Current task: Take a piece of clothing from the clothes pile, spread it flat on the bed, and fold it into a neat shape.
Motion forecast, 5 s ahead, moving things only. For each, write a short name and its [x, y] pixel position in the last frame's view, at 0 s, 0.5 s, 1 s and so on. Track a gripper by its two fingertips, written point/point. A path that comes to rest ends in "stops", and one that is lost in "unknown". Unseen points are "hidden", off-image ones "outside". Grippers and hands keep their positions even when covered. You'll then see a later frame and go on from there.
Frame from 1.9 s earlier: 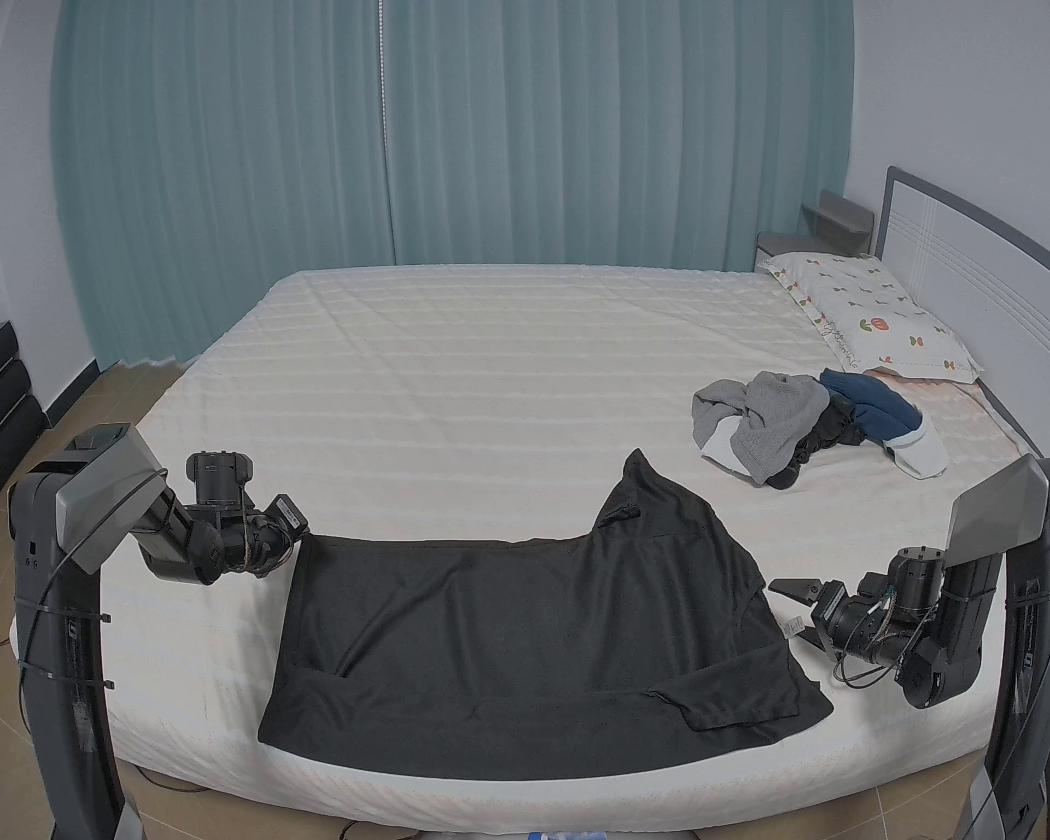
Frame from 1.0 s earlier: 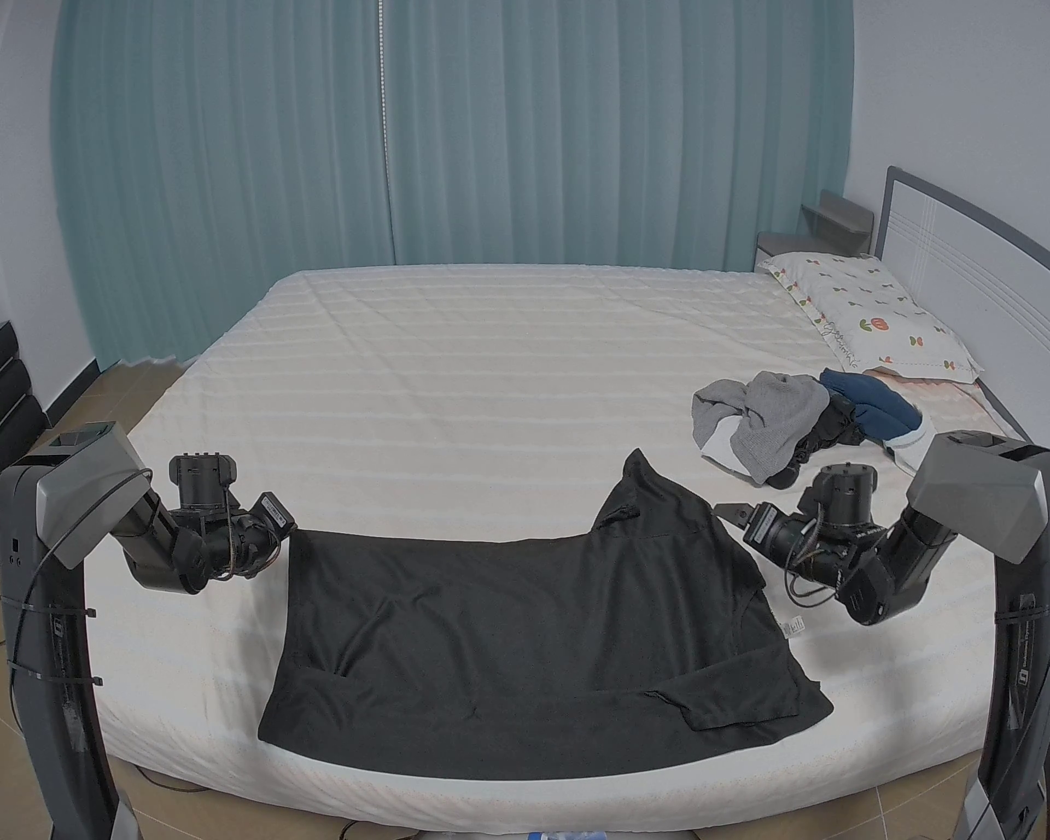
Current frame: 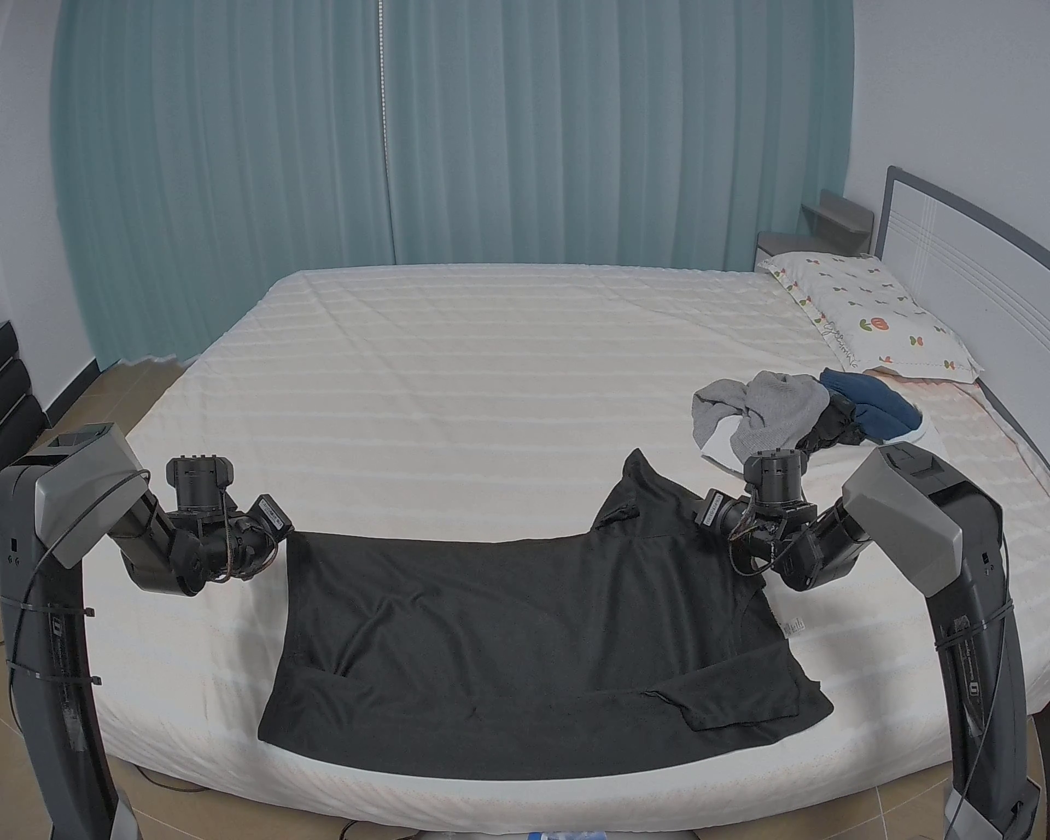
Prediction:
black T-shirt: [536, 638] [533, 637] [532, 633] [531, 629] [533, 627] [538, 627] [537, 631] [538, 643] [540, 656] [540, 666] [540, 674]
robot's left gripper: [289, 531]/[291, 529] [280, 520]/[282, 518] [272, 511]/[274, 509] [265, 504]/[267, 501] [266, 514]/[269, 511] [272, 518]/[275, 516] [272, 525]/[274, 523] [272, 543]/[275, 542] [274, 575]/[277, 574] [270, 609]/[273, 609] [269, 635]/[272, 636]
robot's right gripper: [700, 499]/[719, 508] [723, 500]/[726, 502] [735, 467]/[737, 470] [744, 460]/[746, 462] [742, 481]/[745, 484] [764, 474]/[766, 477] [759, 476]/[761, 479] [756, 506]/[758, 508] [763, 539]/[766, 540] [769, 578]/[772, 579] [778, 610]/[780, 611]

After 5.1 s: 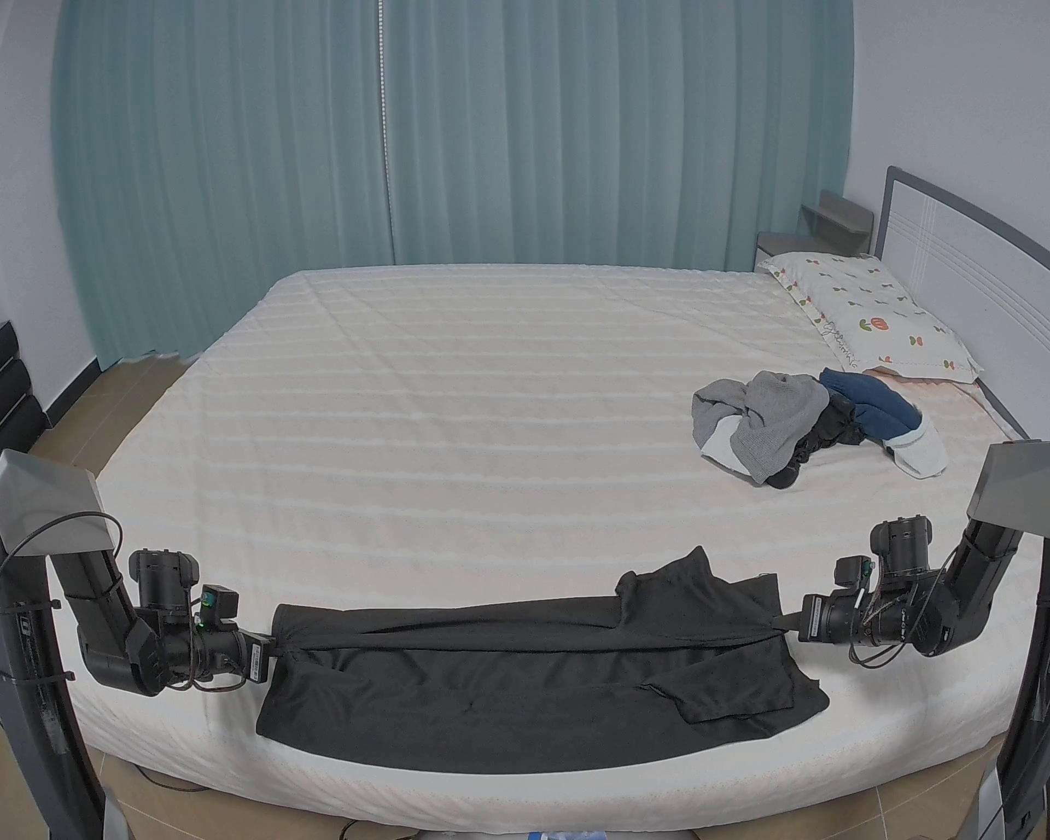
robot's left gripper: [269, 640]/[272, 641] [266, 658]/[269, 660] [240, 645]/[296, 674] [226, 615]/[283, 624] [224, 609]/[276, 596] [273, 613]/[321, 580] [281, 613]/[315, 592] [275, 588]/[277, 586] stops
robot's right gripper: [778, 615]/[780, 615] [779, 635]/[781, 635] [755, 628]/[798, 628] [760, 568]/[802, 595] [757, 543]/[787, 585] [749, 554]/[777, 597] [746, 561]/[774, 603] [746, 558]/[774, 600] [744, 541]/[774, 583] [732, 543]/[765, 581] [761, 558]/[763, 561]

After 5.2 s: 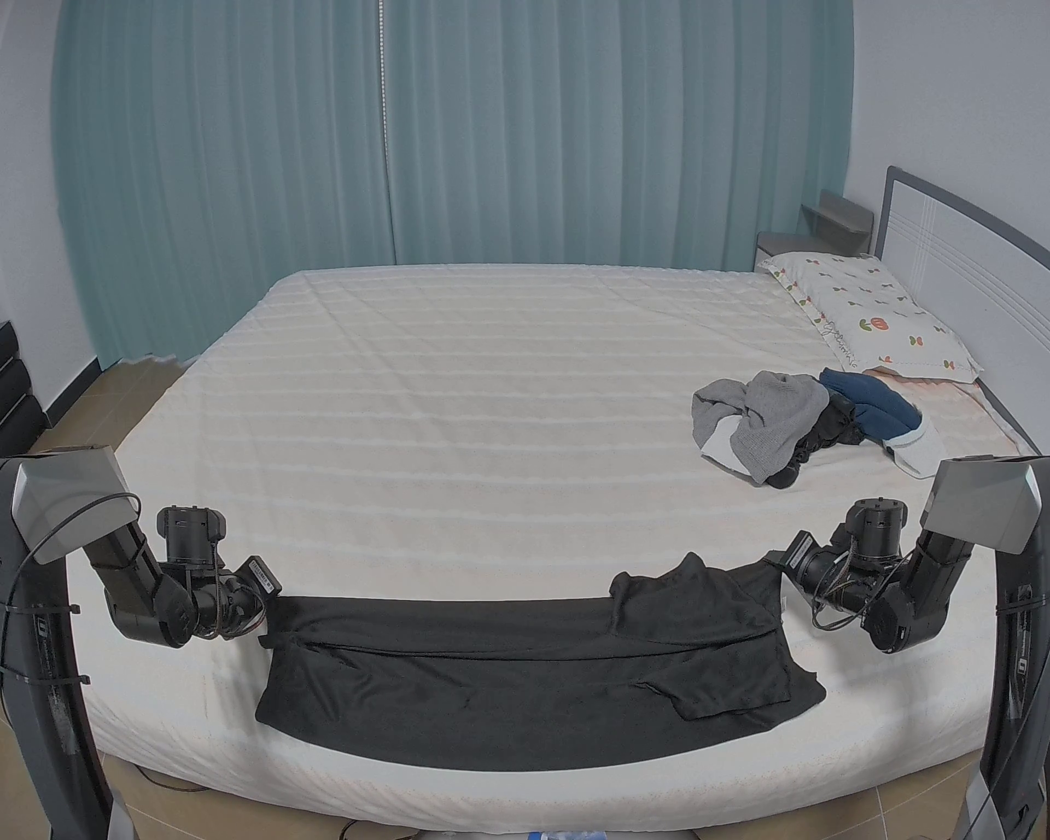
robot's left gripper: [272, 595]/[274, 592] [266, 606]/[283, 588] [250, 614]/[292, 572] [249, 614]/[291, 571] [250, 614]/[292, 571] [249, 612]/[291, 568] [249, 612]/[292, 568] [246, 605]/[288, 562] [241, 603]/[284, 559] [243, 628]/[294, 590] [261, 646]/[316, 611]
robot's right gripper: [773, 548]/[775, 551] [776, 546]/[778, 549] [769, 540]/[781, 549] [755, 527]/[794, 558] [744, 525]/[785, 555] [715, 575]/[761, 592] [731, 602]/[739, 604] [754, 607]/[757, 608] [772, 621]/[775, 622] [776, 640]/[779, 640] [776, 639]/[779, 640]

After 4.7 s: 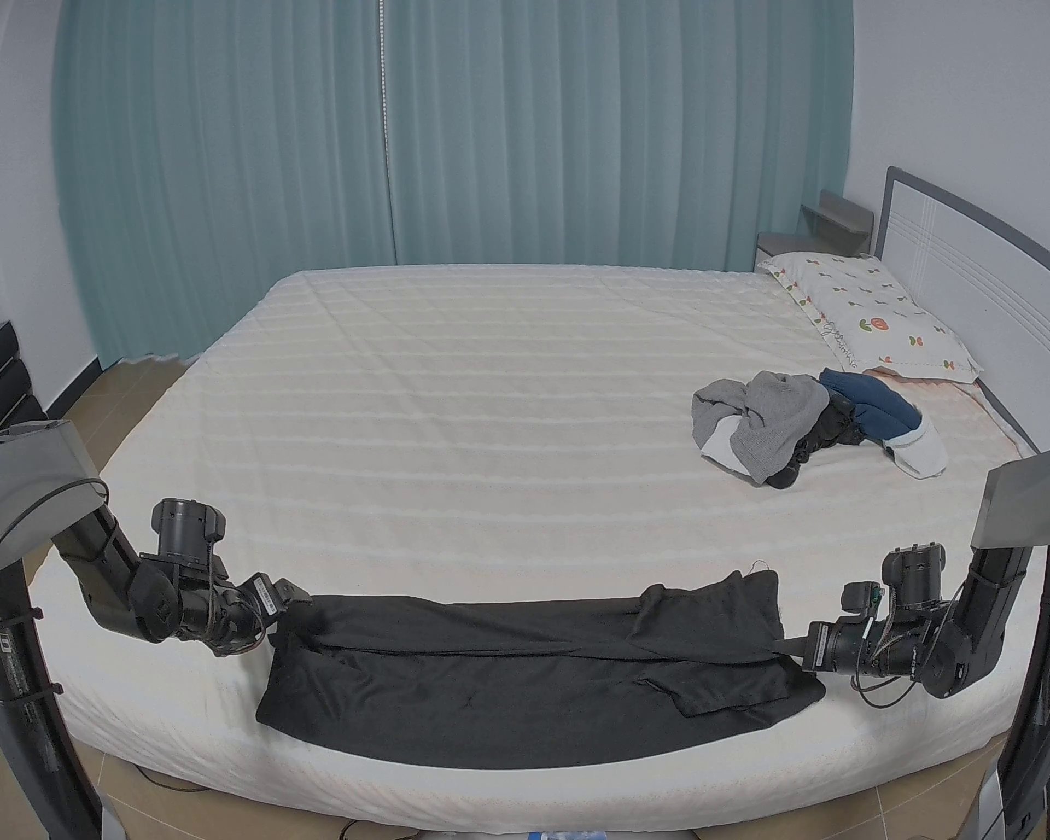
black T-shirt: [535, 674] [535, 674] [535, 674] [535, 674] [535, 673] [535, 673] [534, 672] [533, 672] [528, 660] [527, 630] [530, 634]
robot's left gripper: [254, 637]/[307, 601] [272, 644]/[309, 620] [279, 624]/[282, 622] [272, 593]/[275, 590] [270, 589]/[273, 587] [272, 586]/[275, 584] [272, 587]/[275, 585] [273, 585]/[276, 583] [271, 551]/[273, 548] [260, 522]/[262, 519] [260, 524]/[262, 521]
robot's right gripper: [776, 638]/[779, 638] [775, 637]/[778, 637] [774, 631]/[776, 632] [776, 628]/[779, 629] [753, 593]/[795, 628] [715, 611]/[761, 661] [707, 607]/[750, 659] [734, 629]/[736, 632] [742, 562]/[744, 566] [737, 508]/[740, 511] [743, 479]/[745, 481]

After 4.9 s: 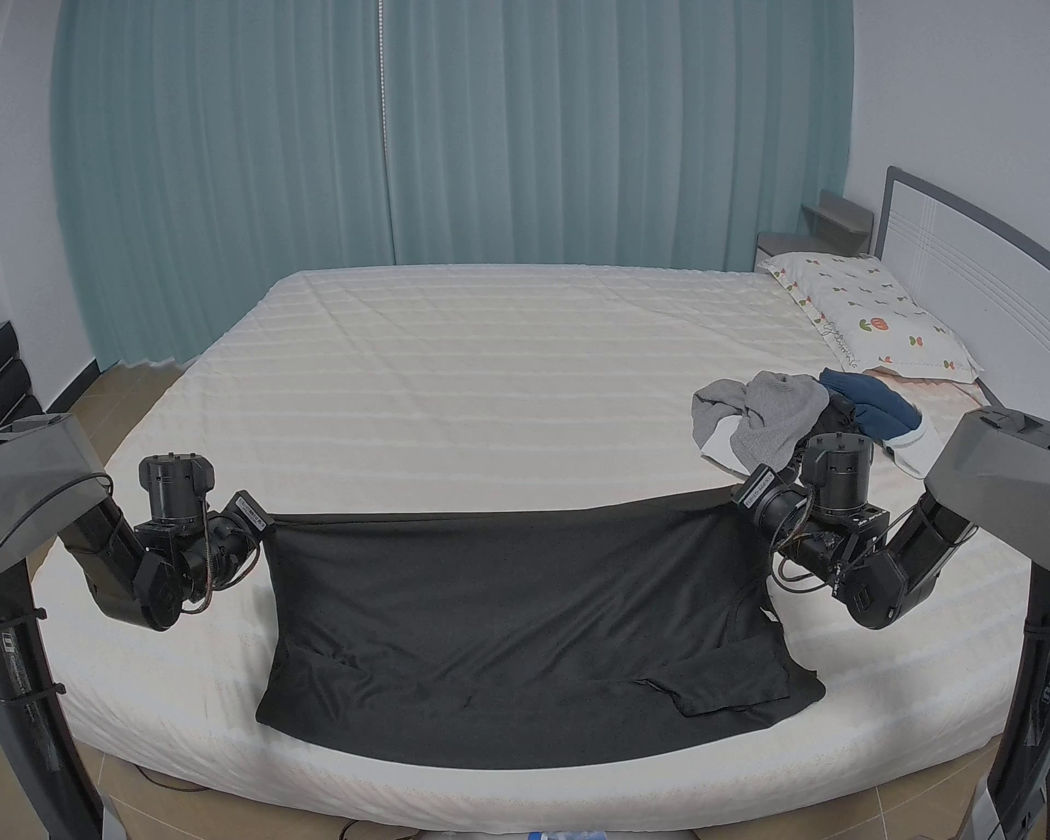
black T-shirt: [530, 630] [531, 649] [534, 663] stops
robot's left gripper: [260, 526]/[263, 523] [259, 549]/[261, 547] [268, 613]/[271, 612] [272, 655]/[275, 655] [235, 649]/[300, 637] [229, 618]/[285, 589] [263, 605]/[313, 569] [280, 584]/[282, 581] [268, 577]/[270, 575] [268, 604]/[300, 565] [276, 608]/[313, 571]
robot's right gripper: [743, 481]/[745, 484] [742, 524]/[745, 526] [743, 598]/[746, 600] [740, 621]/[744, 623] [727, 595]/[780, 624] [752, 566]/[784, 616] [743, 576]/[771, 625] [743, 585]/[771, 634] stops

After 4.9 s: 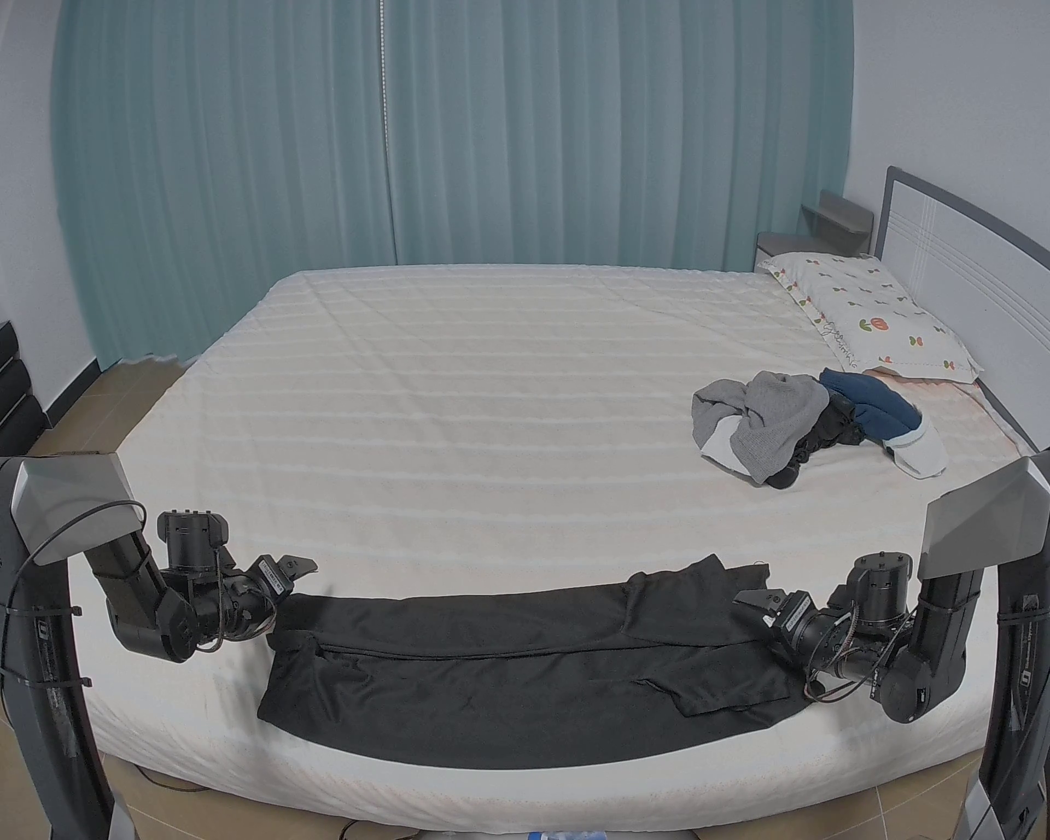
robot's left gripper: [272, 609]/[313, 567] [282, 586]/[285, 584] [276, 582]/[279, 580] [253, 600]/[292, 558] [273, 635]/[326, 611] [284, 649]/[340, 630] [286, 636]/[290, 635] [282, 641]/[286, 640] [258, 649]/[310, 633] [255, 628]/[309, 605] [276, 630]/[331, 615]
robot's right gripper: [741, 591]/[770, 638] [741, 589]/[769, 636] [740, 592]/[769, 639] [740, 593]/[769, 640] [740, 593]/[769, 640] [740, 594]/[769, 640] [740, 593]/[769, 640] [741, 592]/[769, 638] [743, 592]/[770, 639] [761, 566]/[778, 621] [763, 570]/[782, 623]

